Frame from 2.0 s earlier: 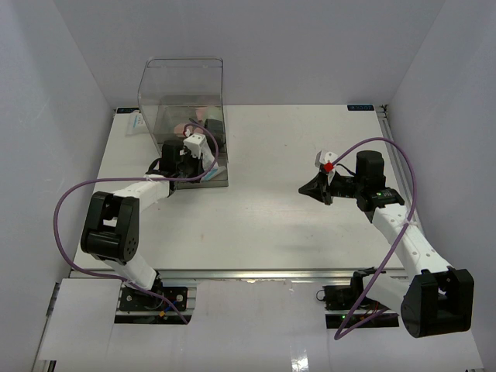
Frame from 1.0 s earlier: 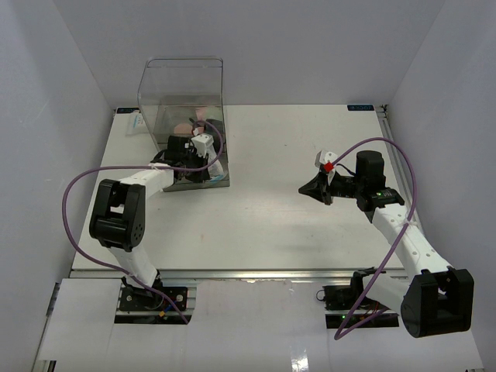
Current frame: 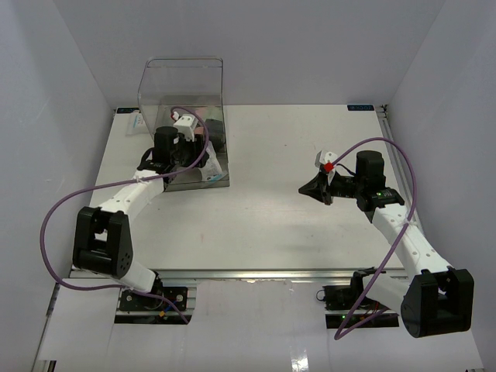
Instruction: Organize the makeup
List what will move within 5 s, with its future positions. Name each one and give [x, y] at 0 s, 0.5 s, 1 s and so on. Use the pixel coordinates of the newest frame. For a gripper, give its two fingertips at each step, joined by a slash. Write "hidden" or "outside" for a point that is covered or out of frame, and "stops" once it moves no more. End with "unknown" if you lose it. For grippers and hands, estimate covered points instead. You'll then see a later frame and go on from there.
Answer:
clear plastic drawer: [195, 165] [195, 165] [197, 175] [199, 181] stops
white and blue packet: [211, 165] [211, 166] [216, 173] stops
white and blue packet: [138, 123] [138, 123] [138, 123] [138, 123] [138, 123] [138, 123] [138, 123] [129, 121] [132, 120] [133, 125] [136, 139]
robot's left gripper: [196, 153]/[209, 155] [197, 156]/[208, 156] [207, 163]/[217, 163] [208, 161]/[220, 162] [187, 140]/[211, 141] [131, 162]/[144, 146] [137, 162]/[140, 143] [139, 146]/[140, 128] [147, 132]/[147, 121] [147, 131]/[147, 129] [122, 144]/[122, 142]

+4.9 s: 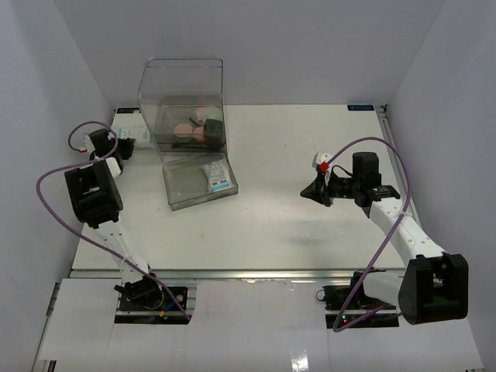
white and blue packet: [134, 137] [143, 143] [163, 157] [188, 174] [189, 177] [188, 179] [188, 179] [188, 179] [188, 179] [188, 179] [184, 170]
robot's left gripper: [133, 141]/[133, 140] [114, 148]/[115, 146] [160, 163]/[161, 162] [181, 176]/[182, 176] [182, 181]/[185, 181] [173, 182]/[185, 181] [154, 157]/[179, 153] [134, 169]/[160, 162] [118, 171]/[144, 160] [116, 171]/[143, 160] [111, 173]/[138, 160]
robot's right gripper: [300, 193]/[300, 193] [301, 191]/[301, 191] [301, 191]/[301, 191] [301, 191]/[301, 191] [301, 191]/[301, 191] [301, 191]/[301, 191] [275, 221]/[273, 212] [221, 202]/[218, 195] [207, 200]/[203, 193] [206, 201]/[204, 195] [199, 189]/[199, 186]

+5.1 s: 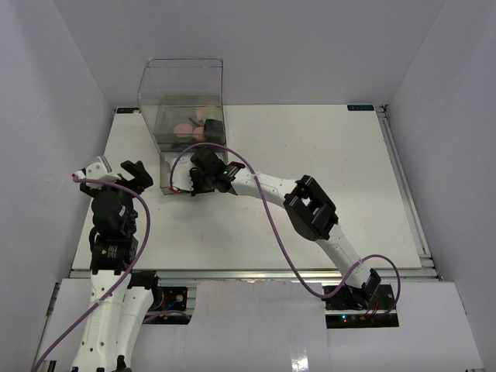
clear plastic drawer: [195, 169] [194, 166] [194, 160] [194, 159] [194, 159] [193, 156] [192, 145] [193, 139] stops
white and blue packet: [214, 167] [214, 164] [214, 158] hidden hidden [213, 153] hidden hidden hidden hidden hidden
white and blue packet: [183, 167] [183, 164] [182, 158] [182, 157] [182, 157] [182, 155] hidden hidden hidden hidden hidden
robot's left gripper: [111, 174]/[138, 161] [111, 174]/[138, 161] [111, 174]/[138, 161] [111, 174]/[138, 161] [111, 174]/[138, 161] [111, 174]/[138, 161] [112, 173]/[138, 161] [113, 173]/[139, 161] [130, 167]/[156, 161] [187, 173]/[205, 179] [208, 185]/[223, 196]
robot's right gripper: [197, 186]/[197, 183] [196, 185]/[196, 182] [196, 178]/[197, 170] [189, 186]/[191, 168] [185, 194]/[184, 189] [193, 184]/[193, 184] [191, 168]/[192, 163] [190, 170]/[194, 154] [198, 193]/[200, 169] [302, 158]/[322, 142] [334, 196]/[358, 188]

